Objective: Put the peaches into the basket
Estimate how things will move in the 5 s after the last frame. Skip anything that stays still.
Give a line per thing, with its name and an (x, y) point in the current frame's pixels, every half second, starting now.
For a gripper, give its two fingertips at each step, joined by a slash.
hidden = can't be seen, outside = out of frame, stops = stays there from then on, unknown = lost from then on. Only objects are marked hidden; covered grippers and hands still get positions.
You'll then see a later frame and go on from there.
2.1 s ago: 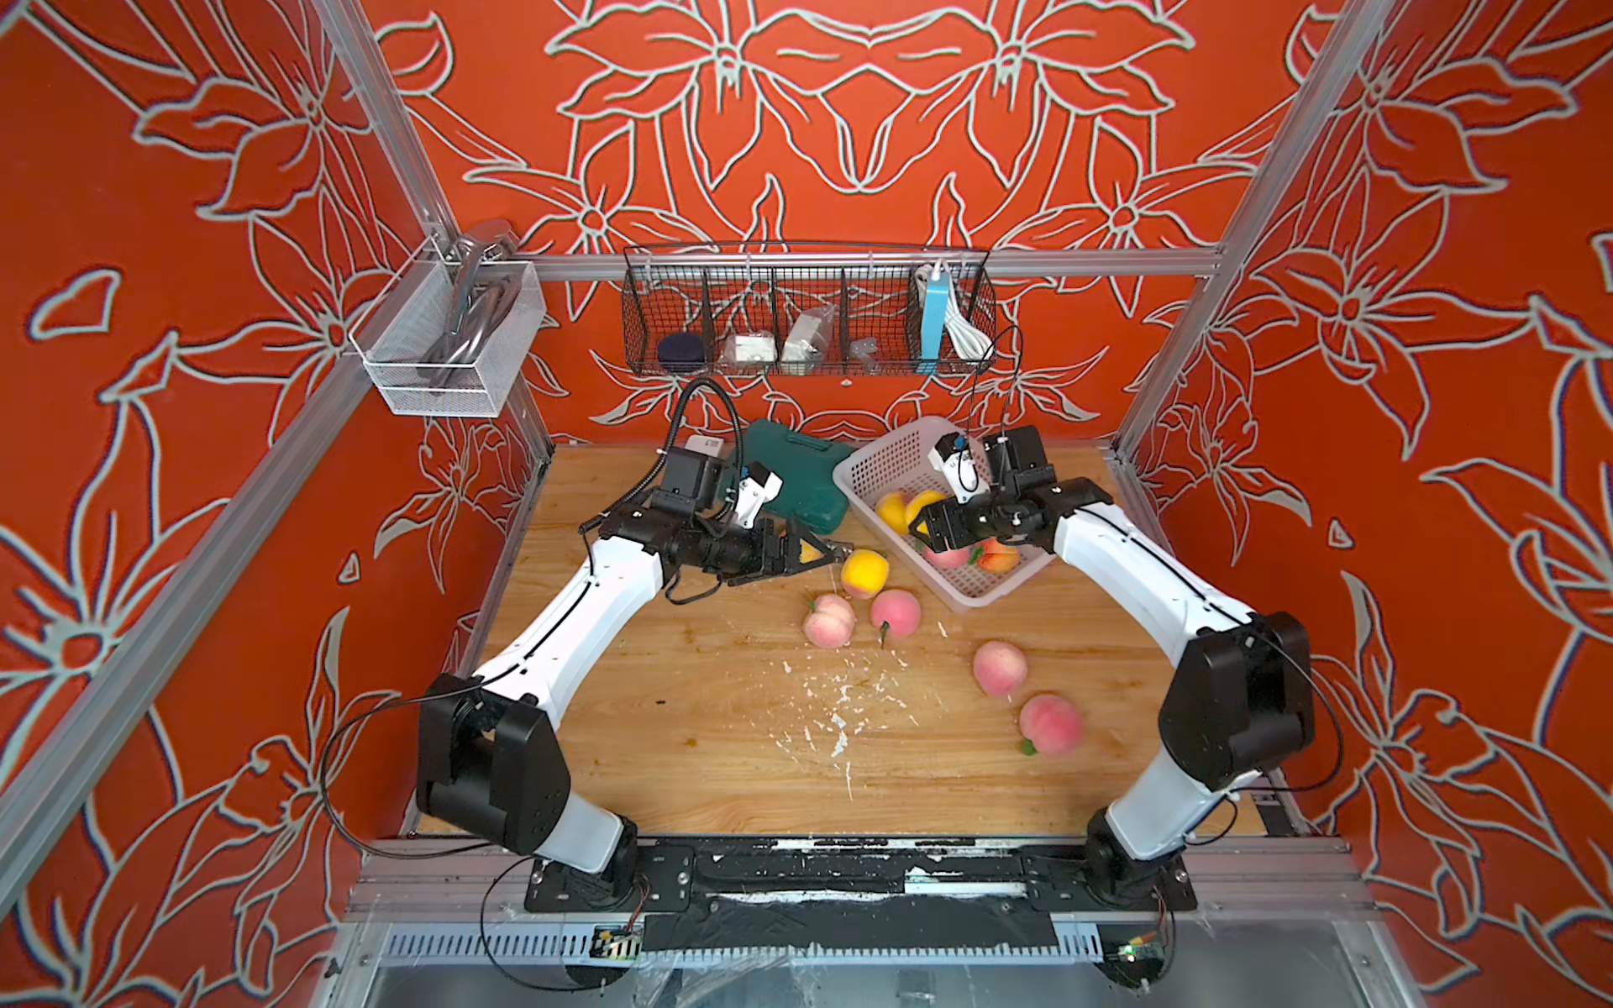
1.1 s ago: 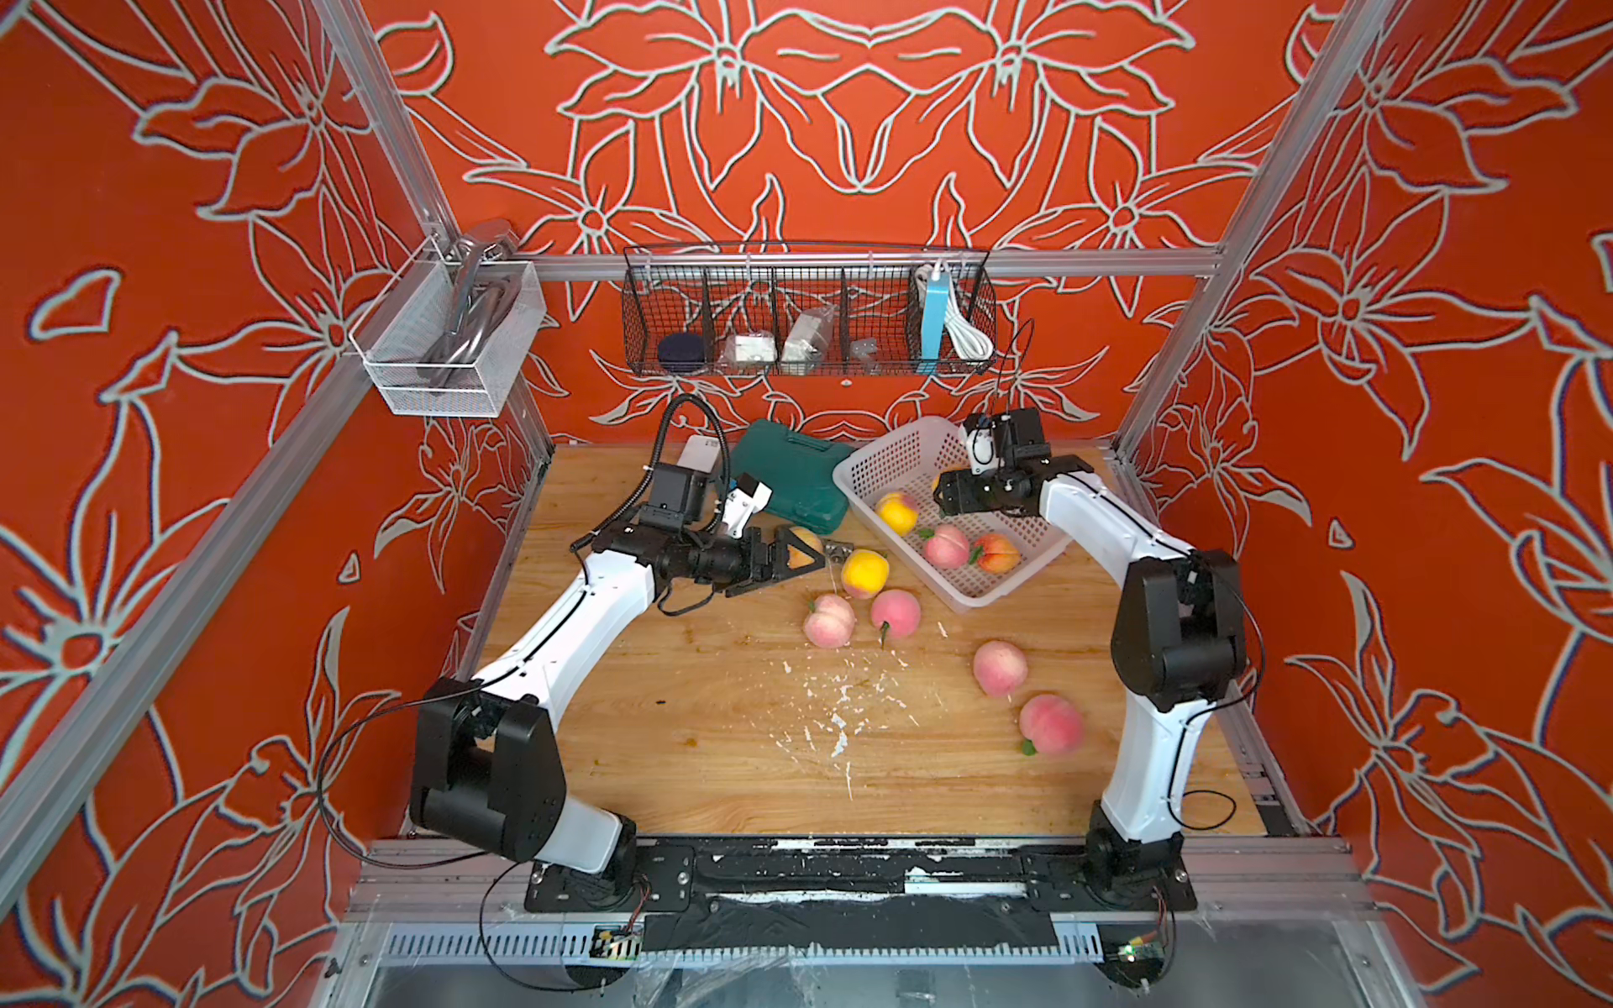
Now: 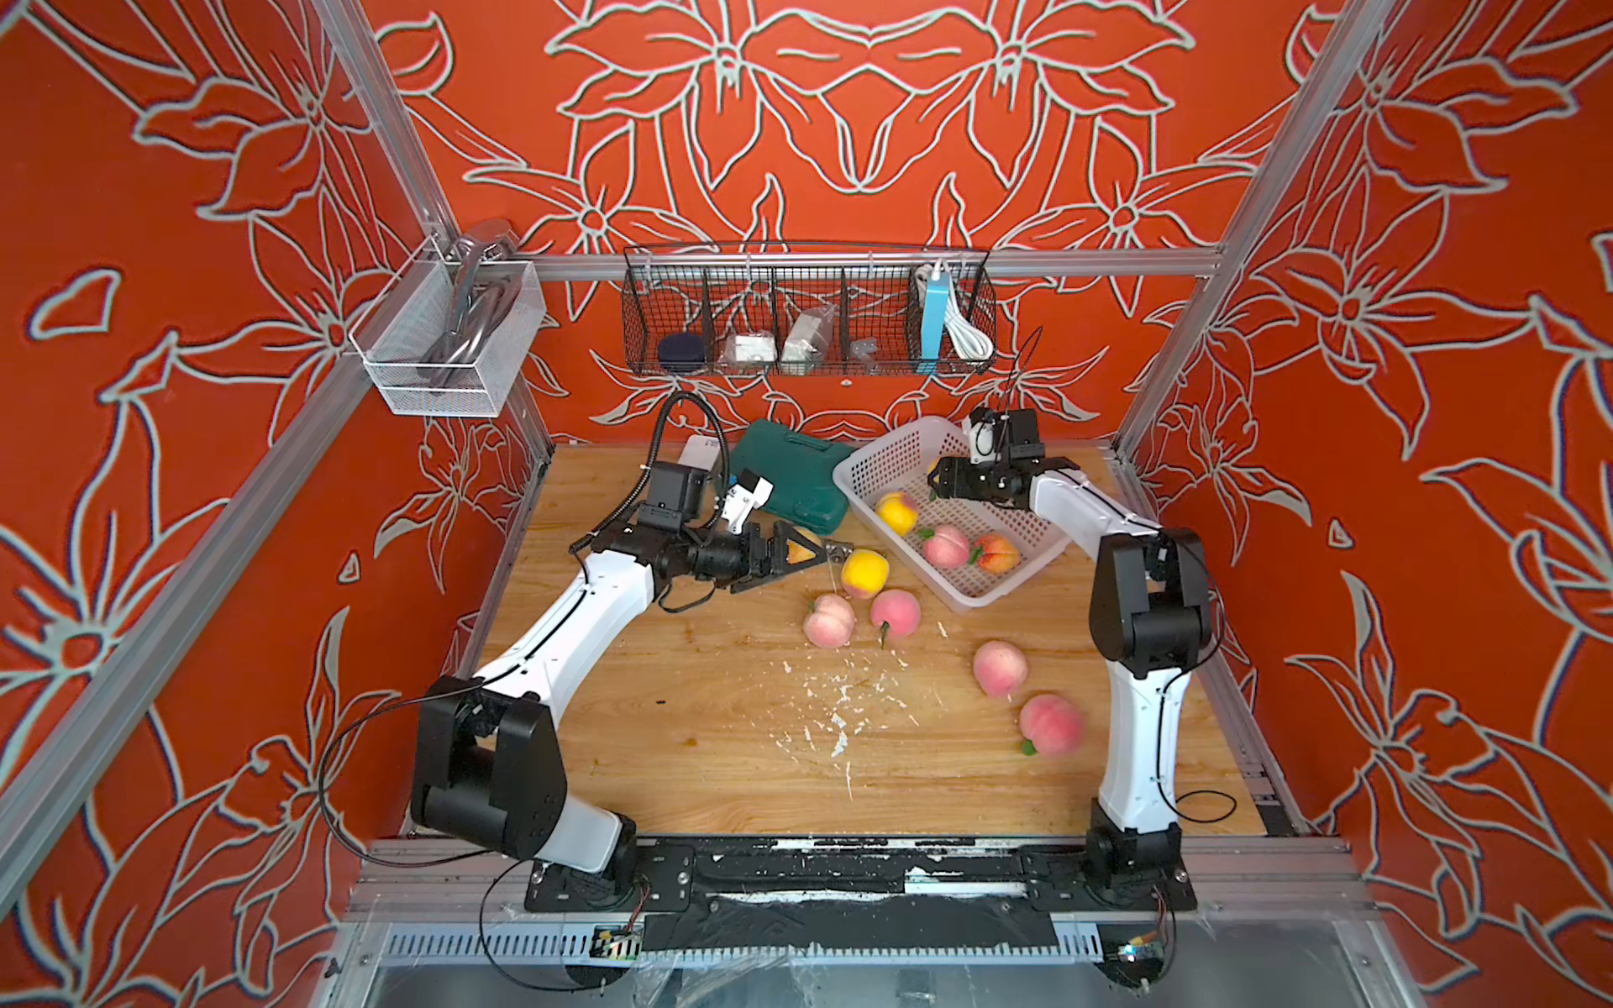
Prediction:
left gripper: (827, 549)/(822, 564) (825, 549)/(820, 564) (823, 550)/(818, 565) (822, 552)/(817, 567) (821, 552)/(816, 567) (814, 550)/(809, 566) (799, 539)/(794, 554) stops
right gripper: (927, 474)/(940, 489) (924, 469)/(936, 486) (921, 470)/(934, 486) (919, 472)/(932, 487) (912, 476)/(927, 491) (912, 476)/(927, 491) (912, 476)/(927, 491) (915, 469)/(922, 494) (921, 471)/(926, 499) (932, 484)/(937, 512) (945, 527)/(954, 556)

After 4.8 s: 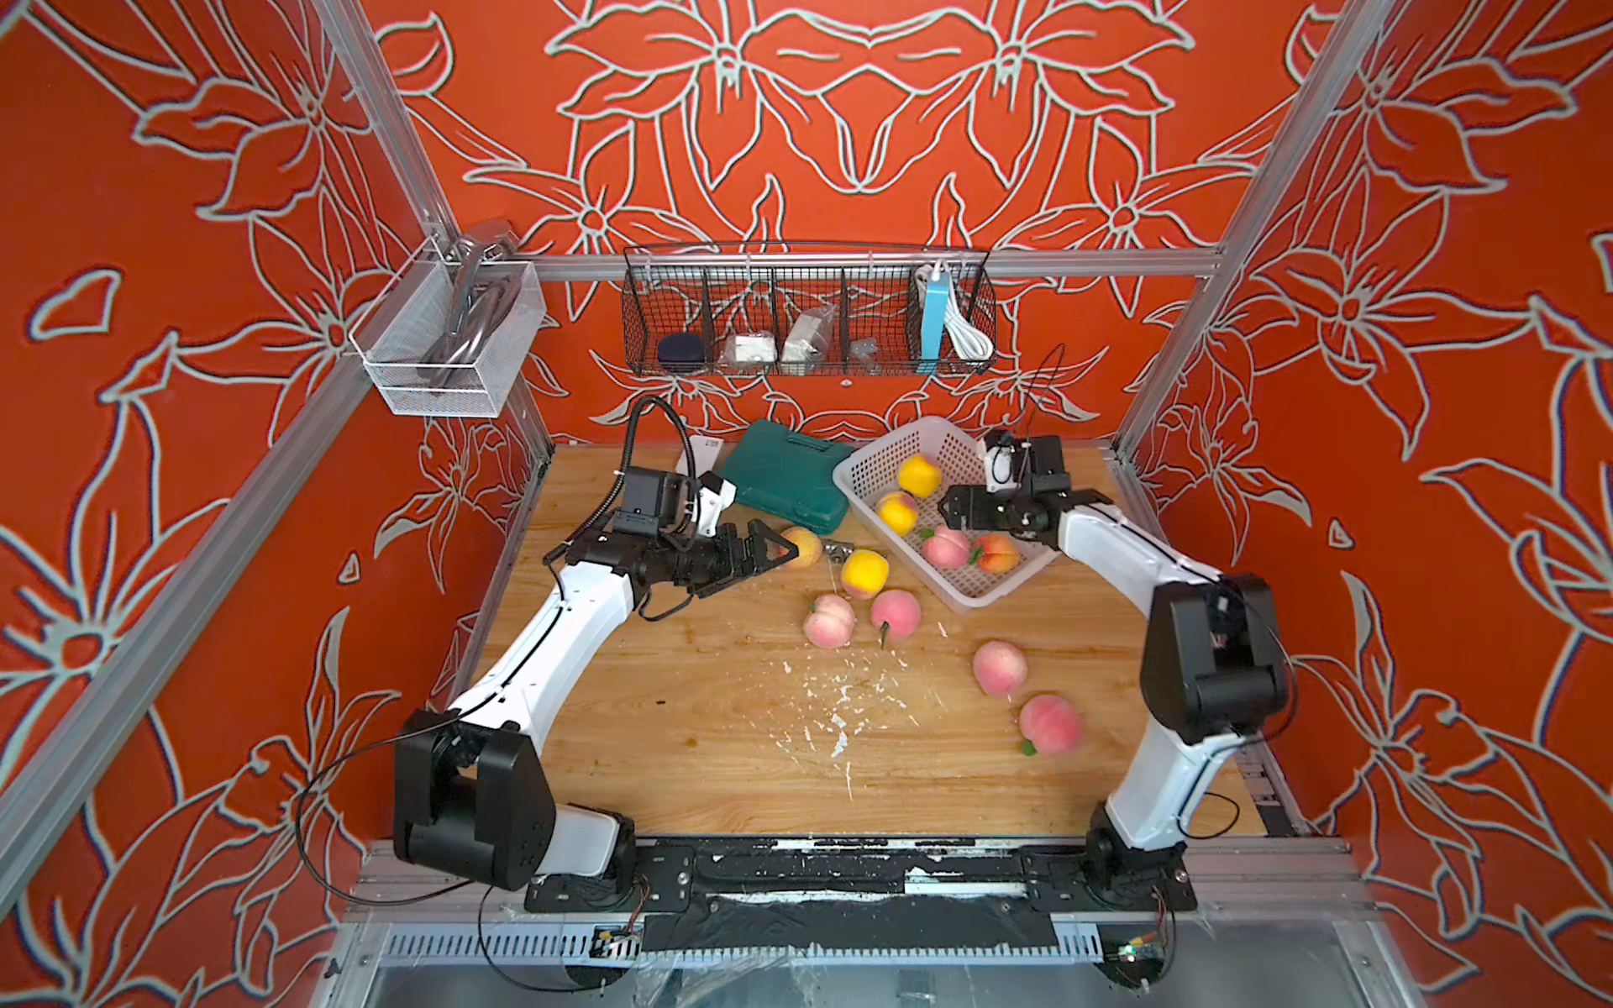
yellow-orange peach: (799, 547) (799, 547) (799, 547) (799, 547) (799, 547) (799, 547) (799, 547) (799, 547) (802, 550) (808, 555) (825, 566)
left gripper: (796, 542)/(791, 557) (799, 539)/(794, 557) (806, 527)/(796, 547) (809, 524)/(794, 544) (814, 524)/(796, 544) (816, 528)/(797, 548) (817, 531)/(798, 551) (819, 534)/(799, 554) (824, 538)/(804, 556) (831, 541)/(811, 558) (848, 551)/(828, 568)
right gripper: (943, 496)/(948, 524) (948, 572)/(963, 605) (943, 580)/(965, 617) (940, 582)/(965, 622) (938, 585)/(963, 622) (939, 585)/(964, 622) (941, 585)/(964, 622) (943, 585)/(965, 622) (930, 581)/(958, 619) (913, 580)/(945, 619) (875, 595)/(910, 636)

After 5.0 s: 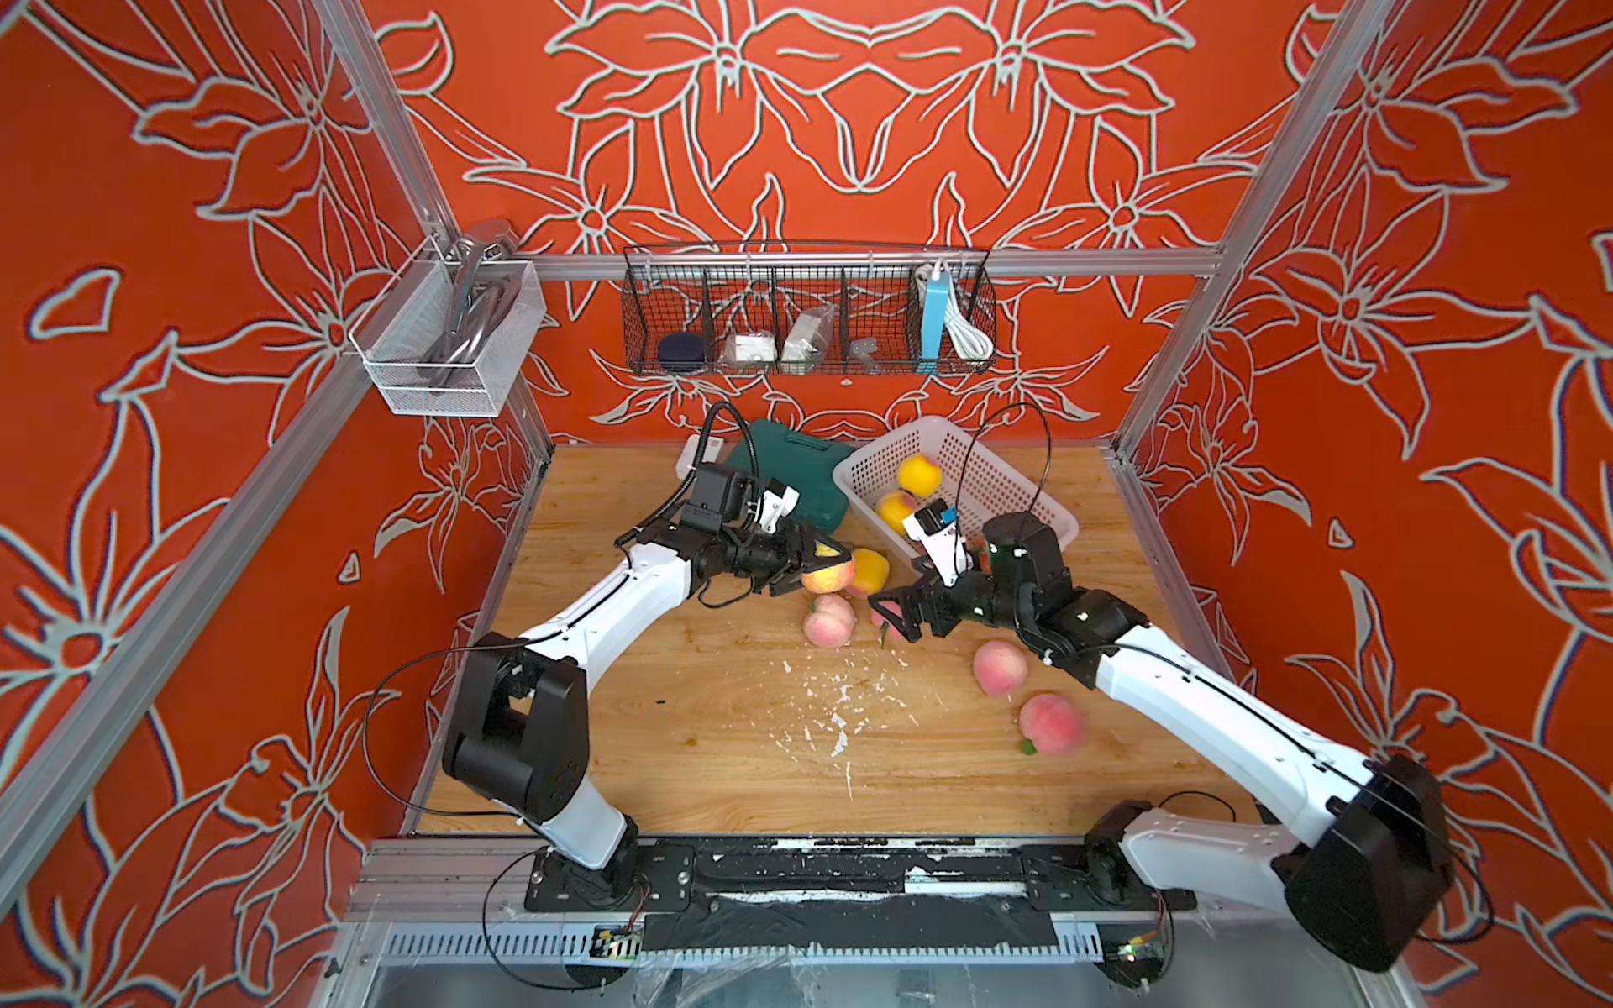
yellow-orange peach: (827, 567) (841, 570) (857, 572) (857, 572) (857, 572) (860, 566) (881, 542) (922, 495) (940, 487) (952, 476) (956, 475)
left gripper: (849, 552)/(829, 570) (864, 555)/(846, 574) (880, 559)/(859, 580) (879, 559)/(859, 580) (877, 554)/(859, 585) (871, 546)/(853, 591) (857, 541)/(836, 577) (839, 540)/(829, 562) stops
right gripper: (872, 597)/(907, 638) (857, 594)/(896, 634) (839, 592)/(882, 630) (837, 590)/(882, 630) (837, 587)/(882, 624) (840, 579)/(883, 613) (860, 559)/(894, 585) (902, 502)/(927, 522) (920, 487)/(939, 507) (934, 475)/(948, 495) (938, 473)/(951, 493)

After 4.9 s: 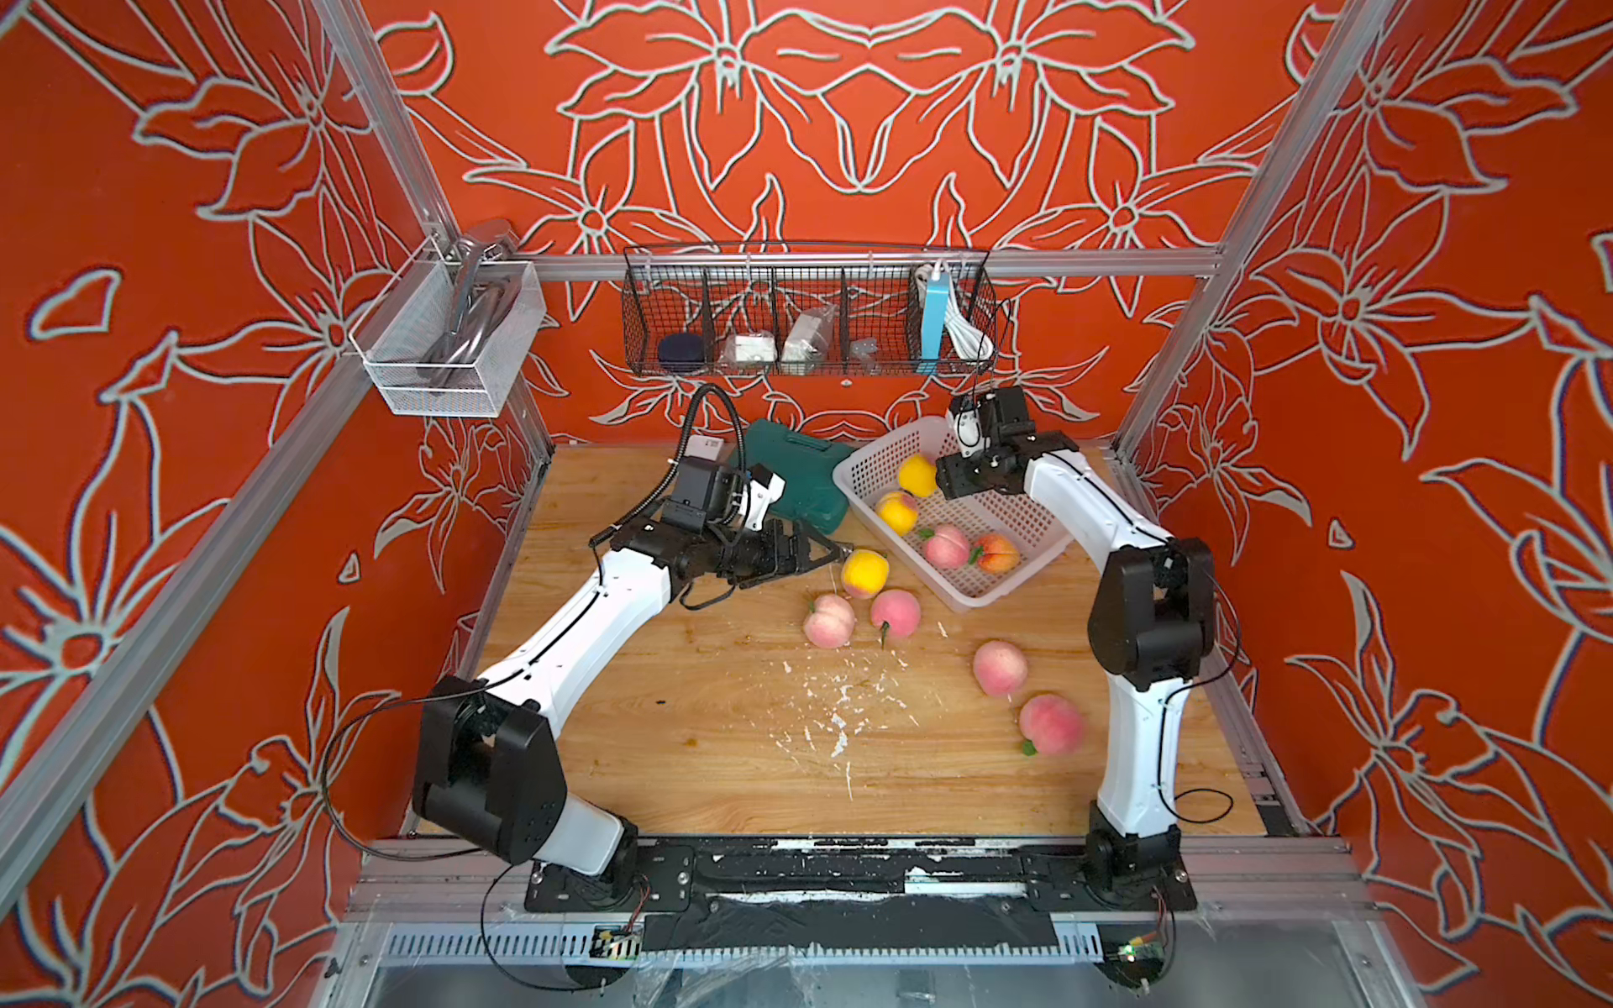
left gripper: (842, 542)/(832, 564) (847, 542)/(837, 564) (866, 540)/(856, 563) (891, 541)/(878, 566) (904, 545)/(887, 572) (907, 547)/(890, 575) (907, 547)/(890, 575) (904, 547)/(887, 575) (898, 552)/(881, 579) (890, 559)/(875, 587) (882, 567)/(867, 595)

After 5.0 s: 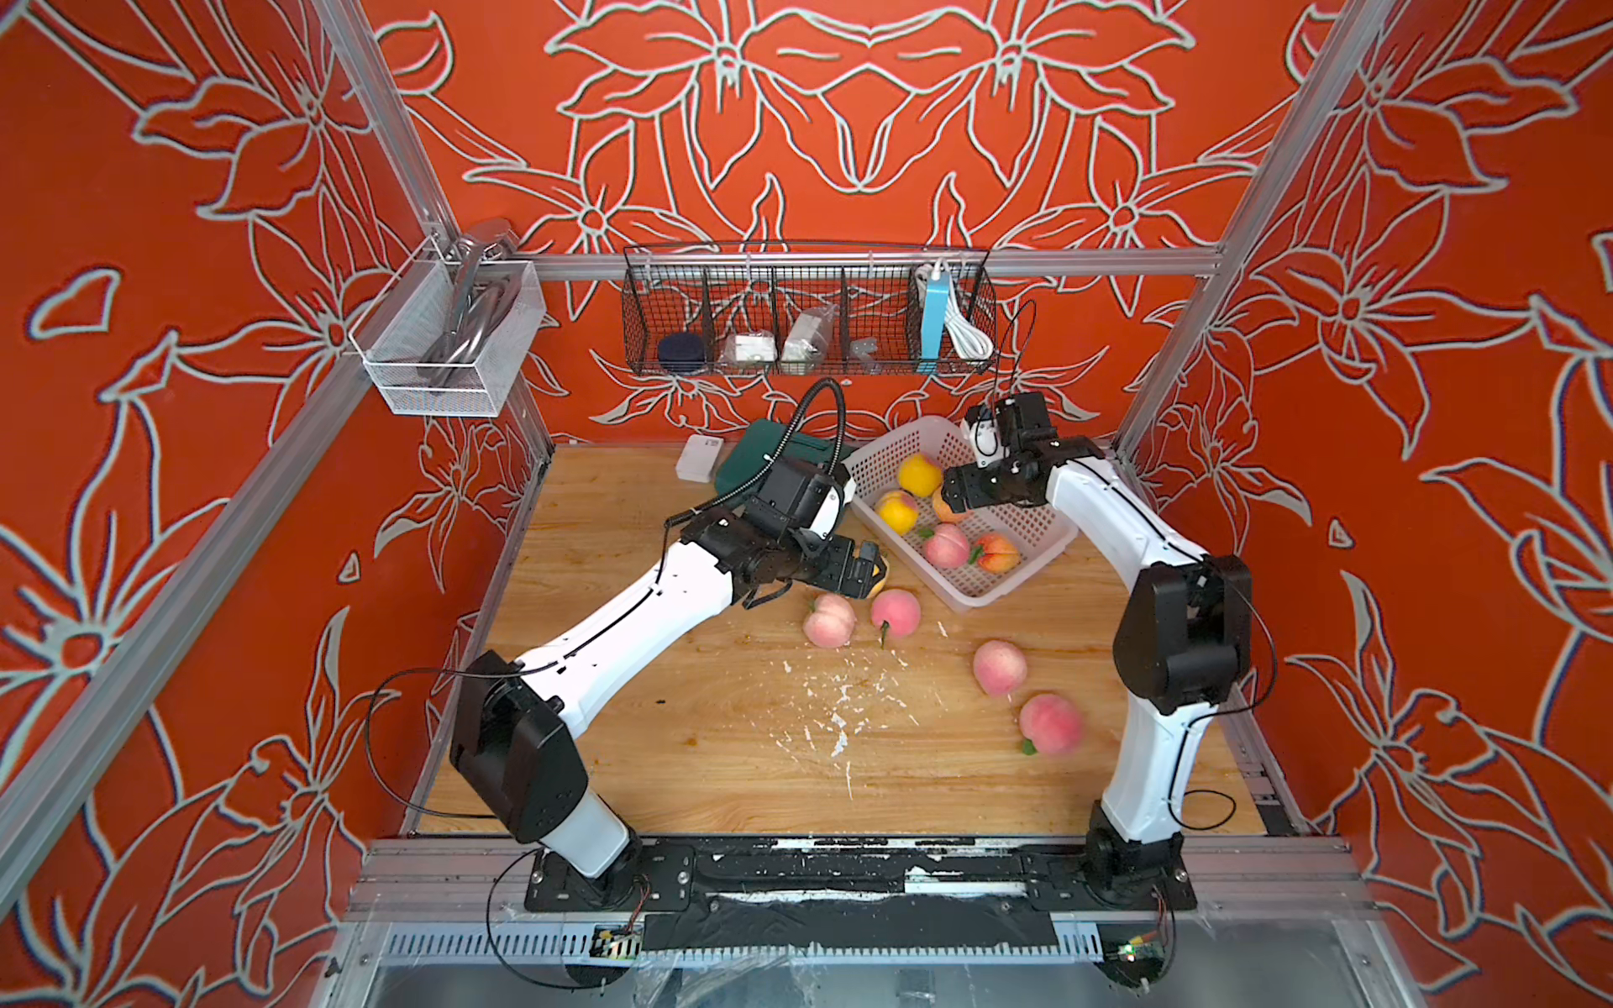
pale pink peach: (829, 620) (829, 620) (829, 620) (829, 620) (829, 620) (829, 620) (831, 624) (832, 629) (833, 618) (846, 606) (857, 598)
left gripper: (882, 567)/(867, 595) (870, 584)/(855, 610) (858, 600)/(843, 625) (859, 610)/(844, 635) (859, 612)/(844, 638) (863, 612)/(846, 638) (863, 610)/(847, 636) (860, 612)/(845, 637) (859, 601)/(841, 622) (872, 589)/(850, 607) (883, 582)/(860, 599)
right gripper: (943, 481)/(955, 509) (930, 529)/(948, 560) (917, 576)/(941, 611) (915, 605)/(943, 640) (912, 617)/(943, 653) (911, 617)/(943, 653) (910, 617)/(943, 653) (908, 619)/(945, 655) (904, 617)/(947, 657) (886, 619)/(931, 658) (865, 619)/(912, 655)

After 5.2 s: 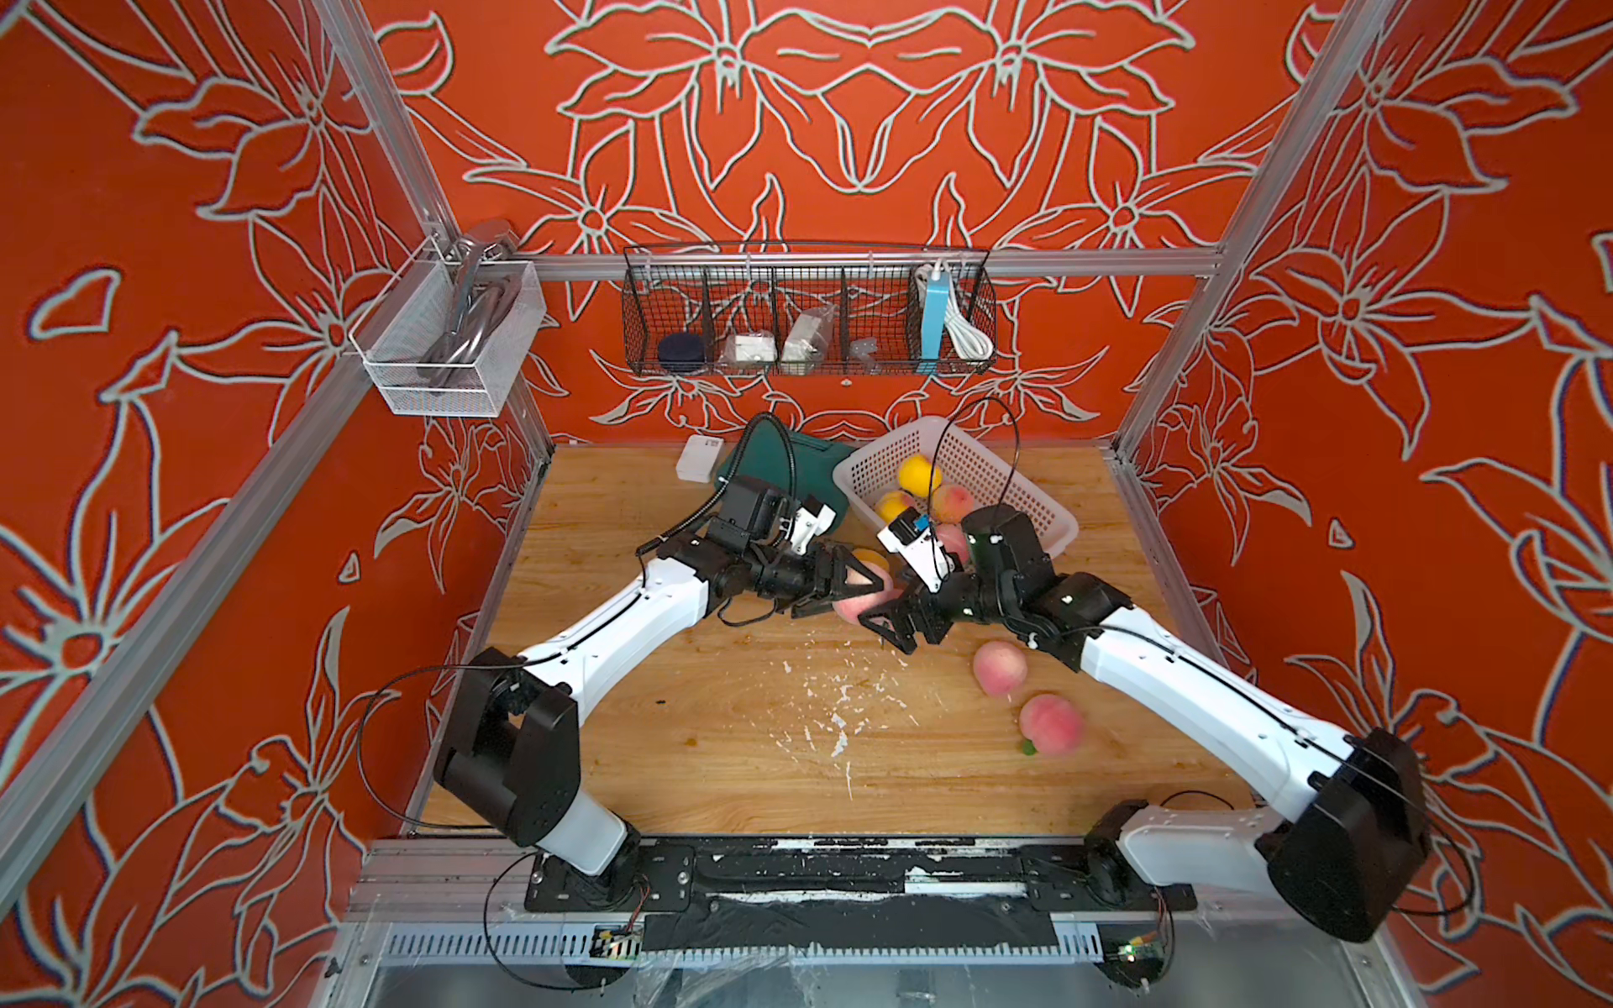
pale pink peach: (859, 595) (859, 590) (859, 590) (870, 580) (927, 507) (945, 469) (943, 473) stops
left gripper: (885, 580)/(862, 597) (885, 577)/(862, 595) (882, 572)/(859, 597) (854, 547)/(829, 582) (834, 544)/(824, 564) stops
right gripper: (859, 617)/(907, 653) (849, 612)/(897, 645) (849, 610)/(897, 640) (854, 602)/(900, 633) (907, 519)/(935, 542) (922, 476)/(943, 496) (920, 482)/(941, 502) stops

